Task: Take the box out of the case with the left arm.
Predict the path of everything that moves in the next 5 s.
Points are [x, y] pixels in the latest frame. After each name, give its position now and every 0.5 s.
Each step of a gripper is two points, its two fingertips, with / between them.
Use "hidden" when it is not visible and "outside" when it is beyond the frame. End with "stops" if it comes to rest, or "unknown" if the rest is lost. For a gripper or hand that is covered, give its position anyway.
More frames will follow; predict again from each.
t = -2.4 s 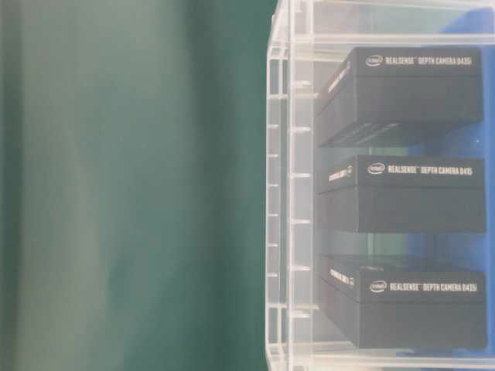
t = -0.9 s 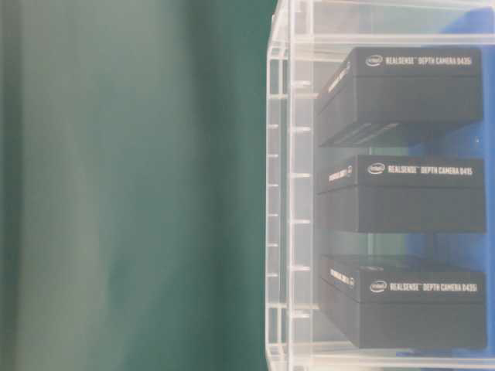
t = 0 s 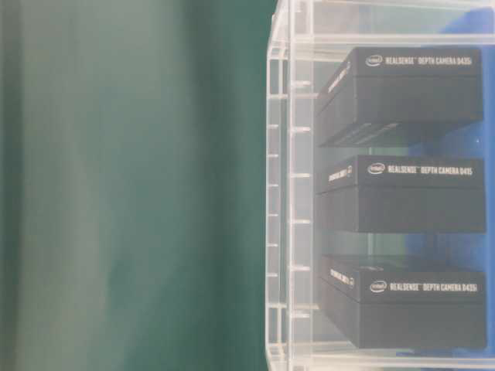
robot's left gripper: outside outside/[163, 321] [190, 296]/[176, 206] [200, 241]/[184, 151] [206, 230]/[191, 140] [208, 230]/[193, 140] [207, 231]/[192, 141] [216, 230]/[203, 140] [266, 231]/[256, 141] [303, 244]/[296, 154] [328, 246]/[320, 156]

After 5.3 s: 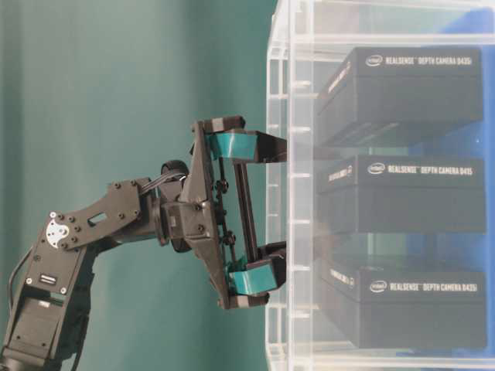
black RealSense D415 box: [400, 194] [400, 196] [400, 196] [399, 206] [395, 206] [338, 204] [227, 204] [143, 210] [145, 214] [148, 217] [146, 219]
robot's left gripper: [343, 240]/[332, 150] [360, 250]/[351, 160] [378, 249]/[373, 160] [377, 239]/[373, 184] [375, 238]/[372, 182] [330, 241]/[328, 185] [220, 229]/[217, 173] [144, 239]/[138, 182] [143, 240]/[139, 183] [148, 244]/[144, 187] [146, 245]/[142, 188]

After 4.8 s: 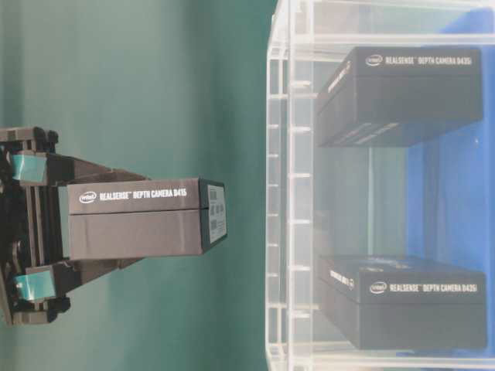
black RealSense D415 box: [146, 219] [146, 219] [147, 219] [123, 221] [101, 222] [106, 226] [253, 273] [475, 298] [485, 294] [490, 292] [487, 270]
robot's left gripper: [146, 245]/[142, 188] [146, 245]/[142, 188] [146, 244]/[141, 187] [135, 254]/[131, 181] [98, 268]/[87, 163] [92, 274]/[80, 165] [192, 294]/[185, 186] [410, 323]/[400, 216] outside outside outside

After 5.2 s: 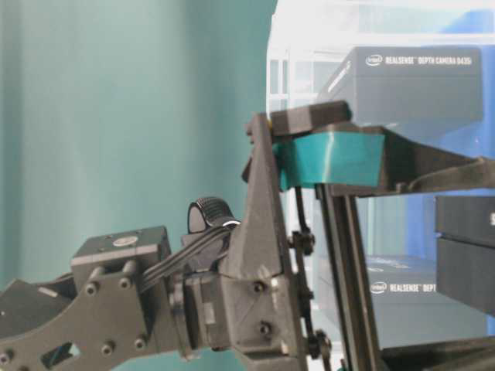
robot's left gripper: outside [425, 292]/[377, 117] [211, 319]/[169, 144] outside/[197, 238] outside outside outside outside outside outside outside/[166, 291]

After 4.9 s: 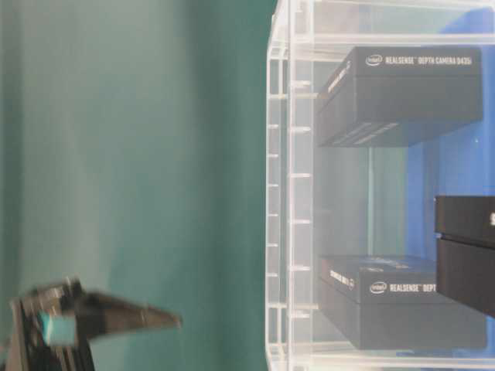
robot's left gripper: outside/[173, 319] [186, 323]/[173, 233] [184, 323]/[172, 233] [186, 325]/[174, 235] [190, 326]/[179, 236] [212, 332]/[203, 242] [263, 346]/[258, 256] [322, 341]/[317, 252] [359, 329]/[355, 241] [359, 313]/[356, 257] [358, 317]/[355, 260]

